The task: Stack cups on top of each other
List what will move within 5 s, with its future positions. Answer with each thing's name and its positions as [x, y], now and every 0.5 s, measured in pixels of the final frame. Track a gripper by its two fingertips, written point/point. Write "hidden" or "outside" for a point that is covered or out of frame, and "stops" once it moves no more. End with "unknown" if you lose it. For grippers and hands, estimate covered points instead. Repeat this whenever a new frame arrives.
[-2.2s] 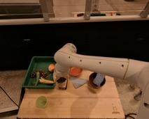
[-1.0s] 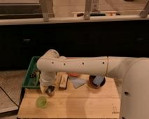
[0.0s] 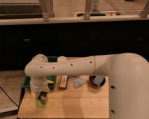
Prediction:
small steel cup: [43, 97] [41, 98] [40, 98] [40, 99] [40, 100] [40, 101] stops
robot's right gripper: [40, 99]/[39, 100] [38, 100]/[37, 101] [38, 100]/[37, 101] [37, 101]/[36, 102] [42, 99]/[30, 107] [45, 97]/[27, 109] [45, 96]/[28, 108] [45, 96]/[28, 107] stops

